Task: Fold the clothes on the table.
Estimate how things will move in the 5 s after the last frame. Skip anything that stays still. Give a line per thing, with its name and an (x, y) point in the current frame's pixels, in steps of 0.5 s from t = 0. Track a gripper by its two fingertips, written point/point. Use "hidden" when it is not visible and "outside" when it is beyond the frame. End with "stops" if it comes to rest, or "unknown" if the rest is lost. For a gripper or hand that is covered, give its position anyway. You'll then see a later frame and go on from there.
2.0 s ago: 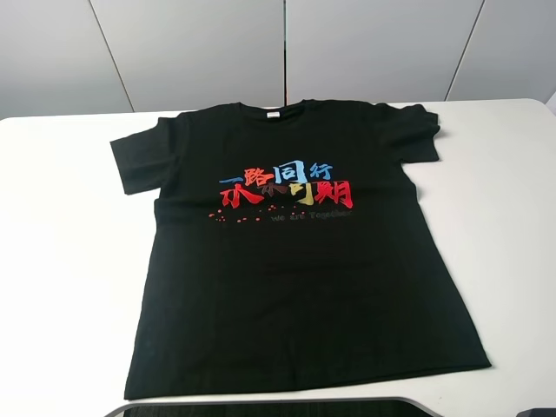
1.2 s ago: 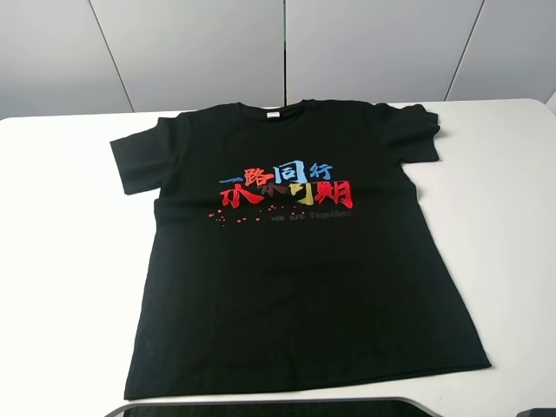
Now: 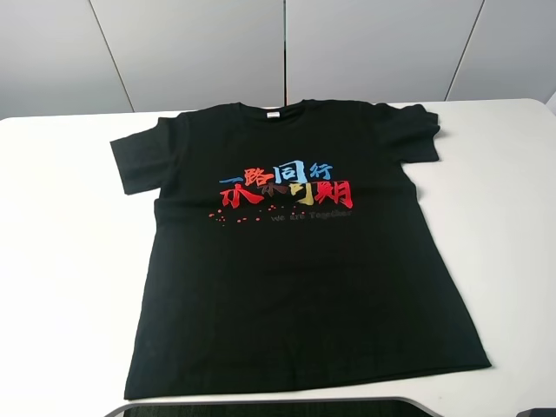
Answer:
left gripper: outside outside outside outside (43, 259)/(82, 245) (66, 245)/(96, 235) (96, 227)/(114, 222) (111, 232)/(127, 226) (124, 224)/(145, 214) (132, 231)/(154, 221) (137, 222)/(159, 217)
right gripper: outside outside (550, 180)/(554, 178) (491, 189)/(506, 184) (431, 198)/(456, 190) (408, 201)/(435, 190) (396, 202)/(423, 187) (395, 207)/(420, 193) (399, 204)/(423, 192) (397, 199)/(420, 190) (397, 200)/(420, 190)

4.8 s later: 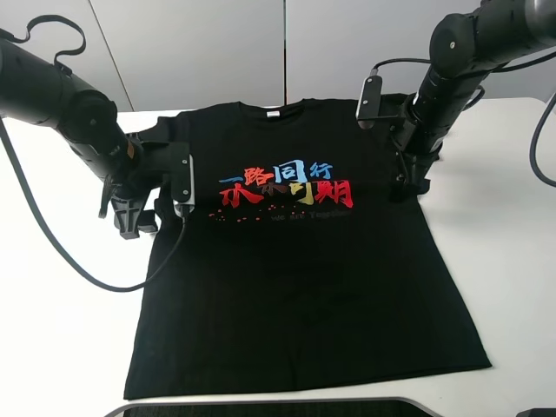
left gripper: (131, 237)/(152, 230) (146, 200)/(169, 196) (153, 209)/(174, 210) (159, 217)/(177, 219) (164, 219)/(180, 217) (165, 218)/(183, 215) (161, 219)/(179, 218) (157, 217)/(175, 219) (156, 219)/(174, 219) (157, 221)/(174, 219) (160, 221)/(176, 218)
right gripper: (397, 200)/(420, 190) (396, 200)/(420, 190) (393, 199)/(416, 190) (391, 200)/(414, 191) (390, 202)/(414, 192) (391, 204)/(414, 193) (394, 213)/(416, 201) (399, 207)/(415, 202) (402, 206)/(414, 202) stops

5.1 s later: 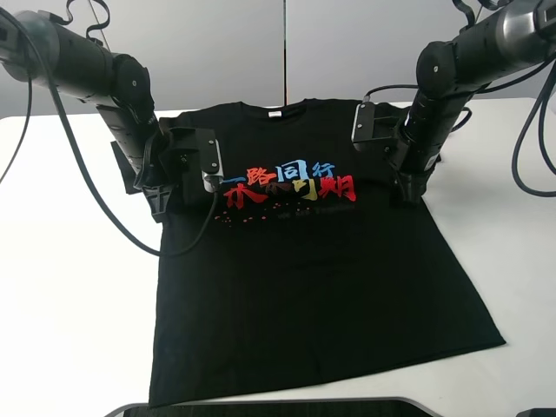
black printed T-shirt: (301, 242) (300, 239) (300, 235) (301, 218) (303, 160) (296, 112) (291, 102) (292, 95) (284, 88) (271, 98) (264, 140)
left gripper: (161, 221)/(176, 218) (167, 219)/(175, 218) (169, 217)/(175, 216) (167, 191)/(173, 188) (143, 124)/(149, 121) (98, 65)/(106, 61) (82, 37)/(90, 33) (99, 36)/(108, 31) (121, 27)/(128, 23) (123, 42)/(131, 39) (112, 117)/(121, 114)
right gripper: (404, 206)/(414, 202) (405, 206)/(412, 201) (404, 204)/(411, 200) (407, 176)/(414, 174) (430, 108)/(439, 108) (446, 41)/(473, 57) (455, 19)/(477, 35) (444, 26)/(456, 36) (417, 40)/(428, 47) (395, 62)/(405, 67) (386, 112)/(396, 116)

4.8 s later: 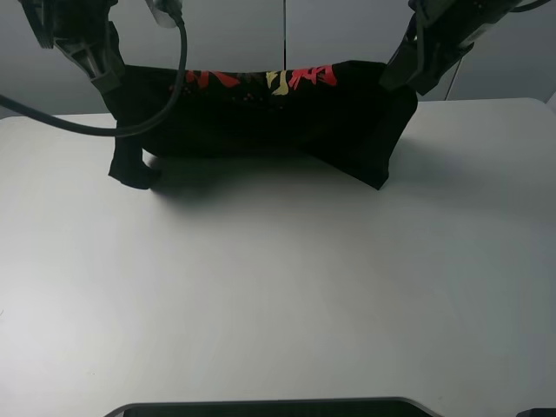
black printed T-shirt: (262, 118) (265, 173) (268, 213) (269, 203) (266, 178) (269, 167) (273, 165) (275, 168) stops
left gripper: (109, 89)/(117, 85) (117, 159)/(126, 156) (125, 209)/(134, 206) (130, 188)/(139, 186) (145, 158)/(153, 156) (150, 159)/(156, 156) (159, 165)/(165, 162) (166, 174)/(172, 172) (172, 187)/(178, 183) (178, 177)/(182, 167) (184, 151)/(182, 127)
right gripper: (385, 85)/(395, 89) (388, 153)/(398, 156) (390, 196)/(399, 200) (386, 170)/(395, 175) (381, 174)/(388, 178) (378, 165)/(385, 168) (375, 164)/(382, 166) (371, 173)/(378, 175) (367, 181)/(374, 183) (372, 165)/(384, 168) (385, 130)/(406, 132)

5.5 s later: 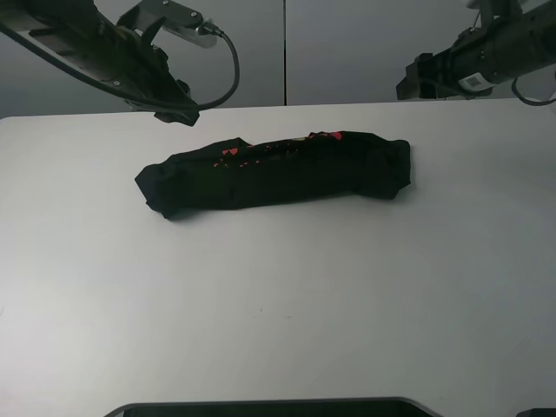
black printed T-shirt: (275, 171) (275, 171) (275, 171) (274, 171) (270, 171) (269, 170) (272, 168) (288, 164) (326, 173) (332, 172) (312, 175)
left gripper: (190, 123)/(182, 85) (207, 149)/(212, 129) (214, 171)/(222, 152) (212, 184)/(222, 174) (211, 185)/(223, 177) (211, 186)/(223, 180) (212, 187)/(224, 181) (215, 189)/(226, 180) (222, 184)/(231, 163) (243, 94)/(250, 74) (260, 17)/(265, 0)
right gripper: (399, 94)/(428, 96) (415, 135)/(452, 141) (392, 158)/(430, 169) (366, 161)/(410, 173) (348, 168)/(384, 184) (348, 168)/(372, 186) (372, 155)/(381, 172) (394, 139)/(400, 151) (424, 140)/(429, 151) (402, 131)/(408, 141) (339, 137)/(346, 147)

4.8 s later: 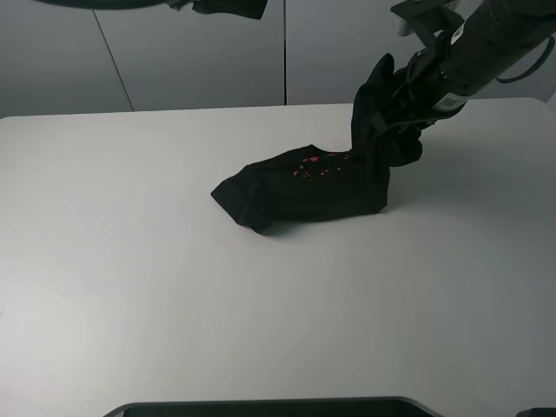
black printed T-shirt: (326, 169) (292, 184) (270, 190) (265, 191) (259, 191) stops
right gripper: (374, 122)/(381, 132) (287, 161)/(294, 170) (252, 182)/(259, 191) (271, 172)/(279, 181) (290, 163)/(299, 171) outside outside outside outside outside outside

